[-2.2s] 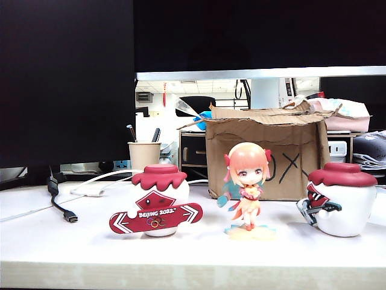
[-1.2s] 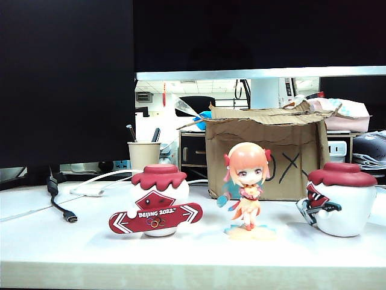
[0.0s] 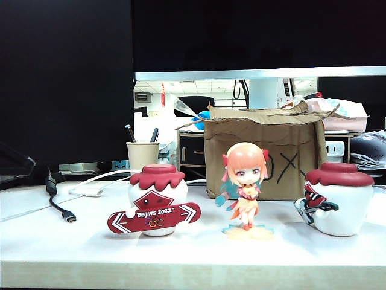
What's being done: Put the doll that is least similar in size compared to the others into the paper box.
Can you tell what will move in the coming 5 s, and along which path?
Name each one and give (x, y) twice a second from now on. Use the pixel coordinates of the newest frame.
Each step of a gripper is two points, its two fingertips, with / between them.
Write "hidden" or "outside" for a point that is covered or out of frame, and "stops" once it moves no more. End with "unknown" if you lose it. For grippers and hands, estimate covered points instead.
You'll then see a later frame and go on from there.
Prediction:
pink-haired girl figurine: (247, 188) (247, 188) (247, 188) (247, 188) (247, 188) (247, 188) (242, 187) (230, 186) (211, 185) stops
robot's right gripper: outside (280, 84)/(285, 87) (225, 145)/(262, 144) (222, 152)/(258, 150) (225, 167)/(262, 164) (227, 186)/(263, 180) (230, 185)/(260, 179) (246, 186)/(259, 182) (240, 185)/(259, 180) (199, 168)/(238, 164) (182, 170)/(223, 167)

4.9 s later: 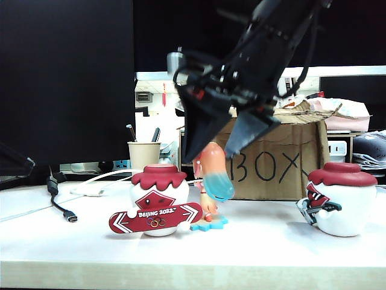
pink-haired girl figurine: (211, 185) (214, 184) (215, 184) (215, 152) (217, 73) (237, 39) (257, 77) hidden hidden hidden hidden
robot's left gripper: (36, 170)/(36, 170) (36, 170)/(36, 170) (36, 170)/(36, 170) (36, 170)/(36, 170) (25, 121)/(25, 121) (1, 91)/(1, 91) (2, 93)/(2, 93) outside outside outside outside
robot's right gripper: (183, 160)/(223, 159) (181, 173)/(218, 169) (189, 173)/(212, 171) (187, 160)/(208, 160) (187, 73)/(208, 80) (209, 10)/(229, 20) (246, 62)/(265, 63) (241, 77)/(267, 78) outside outside outside

